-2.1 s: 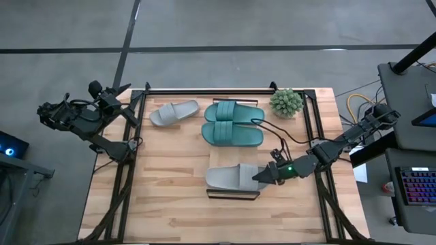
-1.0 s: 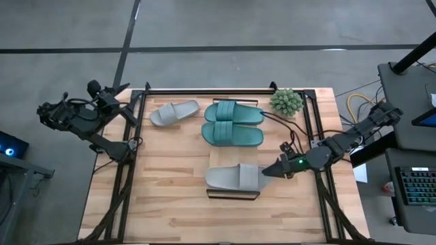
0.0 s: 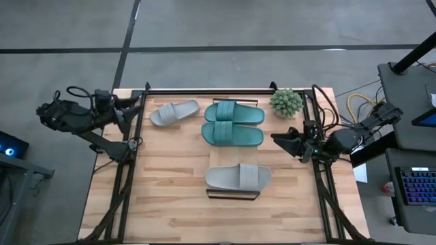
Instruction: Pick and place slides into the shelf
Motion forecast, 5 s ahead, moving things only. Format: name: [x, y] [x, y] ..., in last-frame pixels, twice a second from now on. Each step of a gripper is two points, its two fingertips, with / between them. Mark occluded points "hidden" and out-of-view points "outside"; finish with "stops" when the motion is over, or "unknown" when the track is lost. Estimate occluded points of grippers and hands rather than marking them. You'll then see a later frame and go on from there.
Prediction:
robot's left gripper: [144, 102]/[149, 109] [145, 113]/[150, 117] [143, 111]/[148, 112] [150, 108]/[154, 110] [165, 105]/[166, 110] [181, 89]/[183, 92] [169, 92]/[175, 92] [169, 103]/[175, 103] [156, 107]/[163, 106] [154, 113]/[161, 113] [154, 113]/[161, 113]
robot's right gripper: [273, 140]/[271, 136] [273, 140]/[270, 136] [273, 140]/[270, 135] [273, 139]/[270, 134] [273, 138]/[270, 134] [273, 139]/[270, 134] [273, 139]/[270, 135] [272, 140]/[270, 134] [272, 139]/[271, 134] [274, 139]/[272, 132] [273, 134]/[273, 127]

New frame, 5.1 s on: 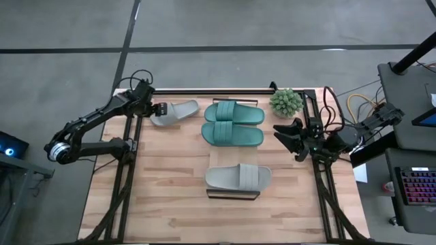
gray slide sandal: [174, 113] [174, 113] [175, 113] [175, 113] [177, 112] [179, 112] [179, 110] [178, 109] [177, 107] [175, 101] [173, 94]
robot's left gripper: [153, 112]/[160, 112] [157, 112]/[164, 111] [159, 112]/[165, 110] [161, 112]/[167, 111] [163, 112]/[169, 111] [166, 112]/[171, 111] [167, 111]/[170, 111] [168, 111]/[168, 111] [168, 105]/[168, 105] [166, 101]/[166, 101] [164, 97]/[164, 97]

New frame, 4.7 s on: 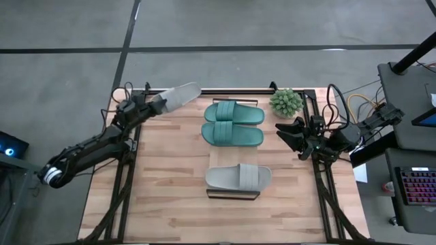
gray slide sandal: [174, 99] [172, 91] [166, 79] [155, 67] [154, 54] [184, 67] [202, 80] [211, 84] [221, 89] [231, 94] [239, 98]
robot's left gripper: [165, 99]/[165, 99] [161, 94]/[161, 94] [151, 88]/[151, 88] [142, 79]/[142, 79] [143, 68]/[143, 68] [160, 71]/[160, 71] [180, 80]/[180, 80] [190, 86]/[190, 86] [197, 89]/[197, 89] [208, 94]/[208, 94] [217, 97]/[217, 97]
robot's right gripper: [276, 132]/[275, 125] [276, 132]/[275, 125] [276, 132]/[275, 125] [276, 132]/[275, 125] [276, 132]/[275, 125] [276, 132]/[275, 125] [276, 125]/[276, 119] [275, 121]/[277, 112] [275, 110]/[278, 103] [270, 114]/[272, 105] [269, 111]/[271, 102]

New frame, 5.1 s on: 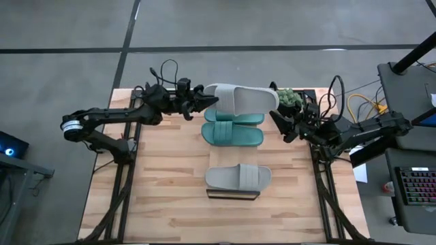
gray slide sandal: [240, 99] [249, 106] [256, 106] [257, 106] [257, 106] [258, 105] [260, 105] [257, 122] [268, 115] [260, 119] [253, 116]
robot's left gripper: [218, 97]/[218, 97] [226, 103]/[226, 103] [233, 109]/[233, 109] [232, 109]/[232, 109] [232, 108]/[232, 109] [232, 103]/[229, 109] [222, 87]/[218, 94] [209, 77]/[203, 85] [205, 88]/[198, 96] [205, 95]/[198, 106] [211, 110]/[204, 123]
robot's right gripper: [269, 111]/[271, 102] [270, 108]/[272, 100] [271, 107]/[272, 100] [272, 102]/[272, 101] [272, 101]/[273, 101] [274, 100]/[274, 100] [279, 100]/[278, 99] [272, 112]/[272, 111] [280, 104]/[280, 103] [264, 109]/[264, 108] [258, 100]/[258, 100]

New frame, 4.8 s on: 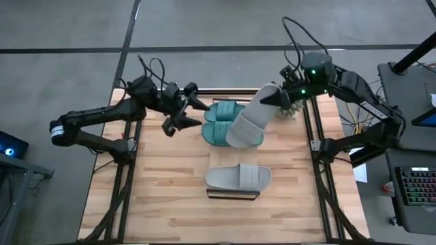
gray slide sandal: [254, 116] [251, 114] [246, 117] [245, 114] [245, 115] [245, 116] [246, 122] stops
robot's left gripper: [209, 108]/[202, 120] [213, 106]/[209, 121] [213, 106]/[210, 121] [214, 116]/[209, 130] [220, 122]/[214, 135] [229, 121]/[223, 134] [234, 119]/[230, 133] [235, 129]/[228, 141] [238, 132]/[232, 144] [240, 131]/[235, 143] [240, 132]/[238, 137]
robot's right gripper: [260, 103]/[260, 102] [257, 99]/[258, 99] [250, 102]/[250, 102] [246, 99]/[246, 98] [245, 100]/[245, 100] [245, 101]/[246, 101] [245, 108]/[246, 107] stops

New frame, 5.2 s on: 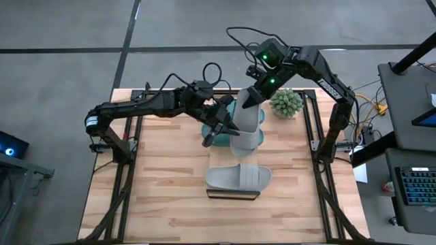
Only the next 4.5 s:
gray slide sandal: [245, 122] [245, 123] [246, 120] [244, 111] [237, 97] [229, 85] [222, 77] [216, 70] [211, 64] [211, 64]
robot's left gripper: [239, 134]/[239, 135] [240, 135]/[240, 135] [240, 133]/[240, 133] [240, 126]/[240, 126] [236, 111]/[236, 111] [228, 93]/[228, 93] [218, 81]/[218, 81] [213, 76]/[213, 76] stops
robot's right gripper: [244, 107]/[244, 107] [243, 106]/[244, 106] [241, 104]/[245, 102] [241, 77]/[244, 74] [265, 39]/[267, 35] [281, 53]/[286, 47] [274, 78]/[282, 71] [262, 86]/[266, 82] [262, 93]/[262, 88] [253, 95]/[251, 89]

